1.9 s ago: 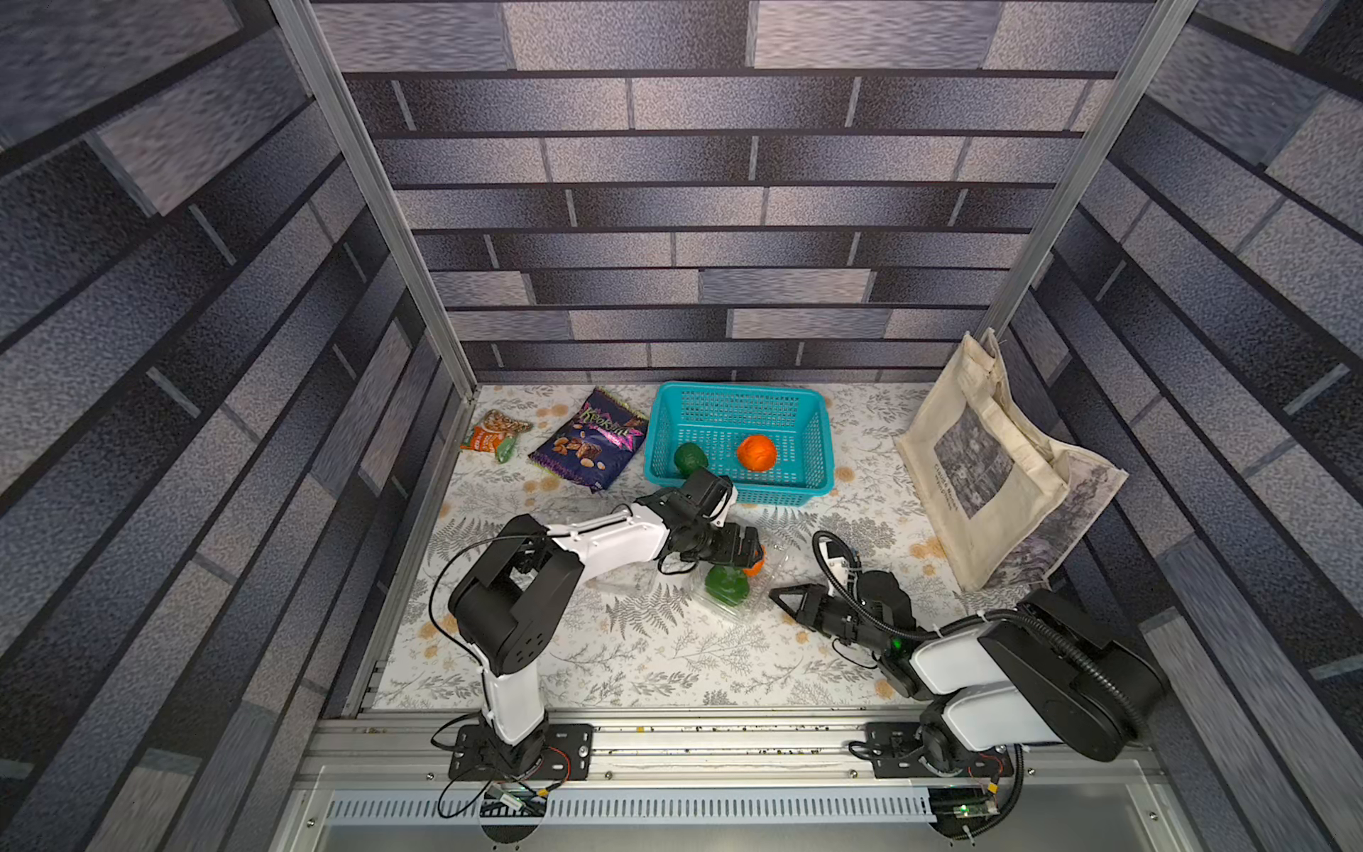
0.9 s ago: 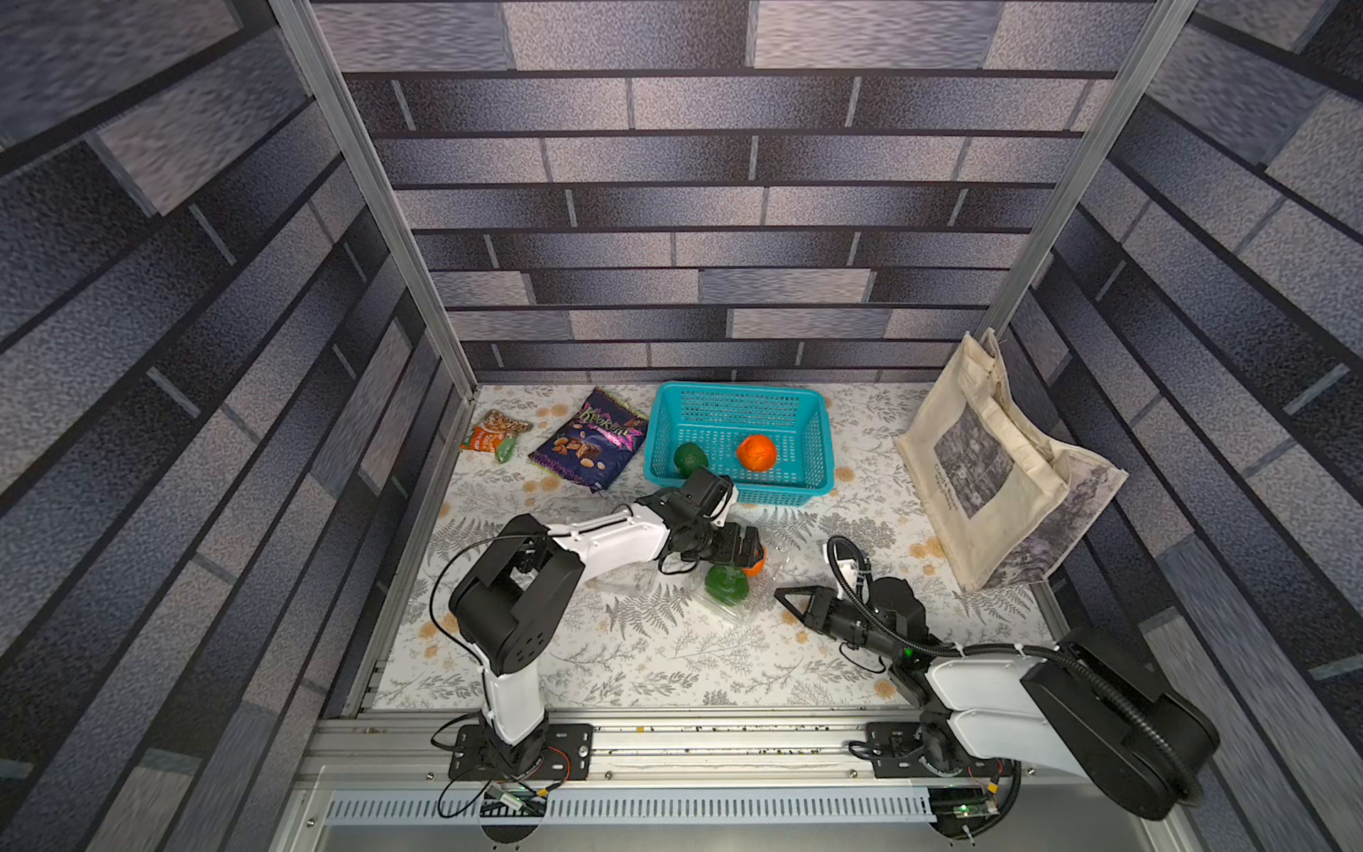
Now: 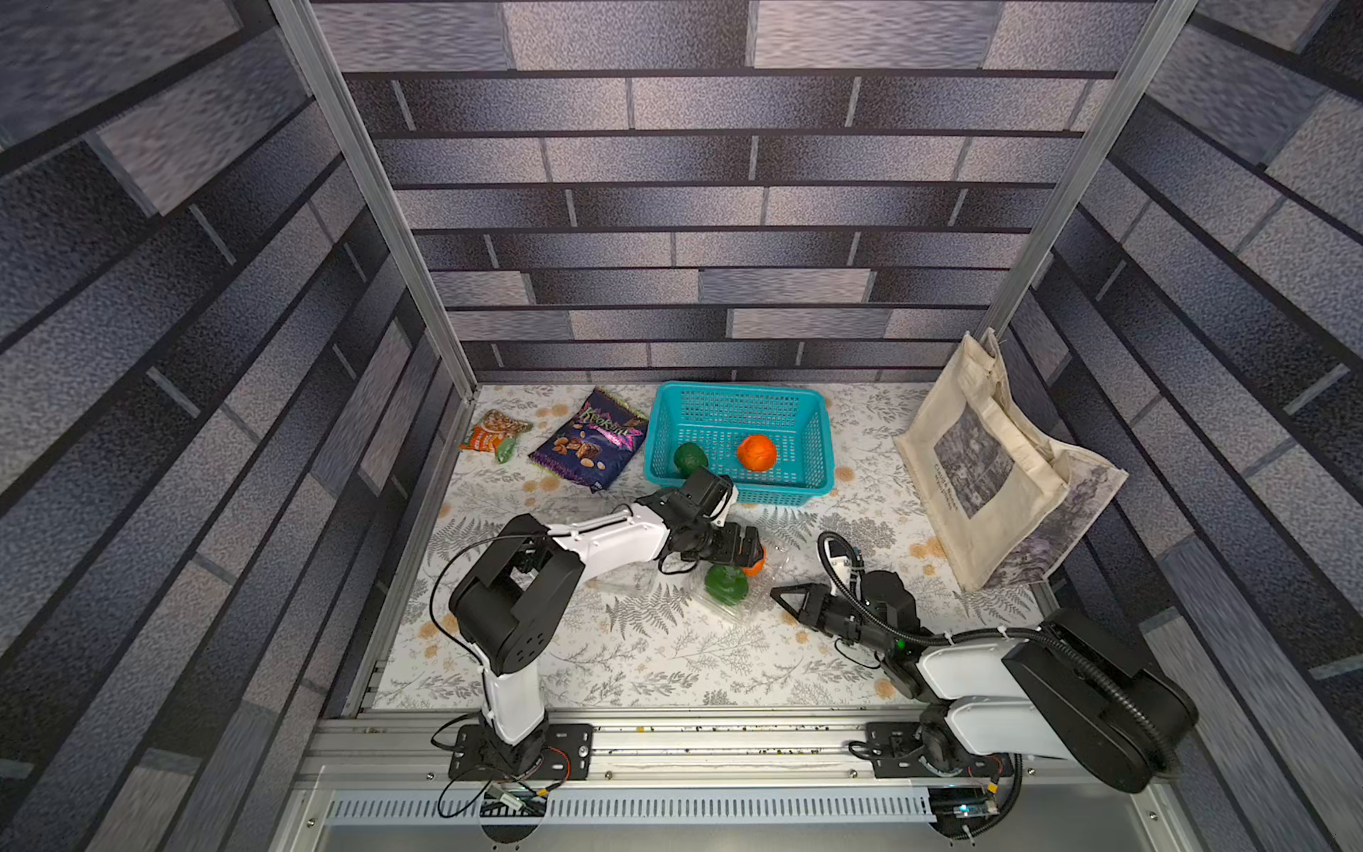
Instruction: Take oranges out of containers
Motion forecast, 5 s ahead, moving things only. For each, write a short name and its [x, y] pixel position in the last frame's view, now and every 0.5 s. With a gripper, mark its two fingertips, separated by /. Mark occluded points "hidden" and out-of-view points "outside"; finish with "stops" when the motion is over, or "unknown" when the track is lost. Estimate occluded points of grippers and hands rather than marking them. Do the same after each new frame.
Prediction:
right gripper: [769, 592]/[773, 586] [766, 591]/[770, 584] [763, 587]/[767, 581] [759, 583]/[764, 576] [756, 580]/[761, 574] [750, 576]/[756, 570] [748, 574]/[754, 568] [758, 581]/[763, 576] [770, 591]/[775, 586] [782, 606]/[786, 599] [781, 606]/[785, 600]

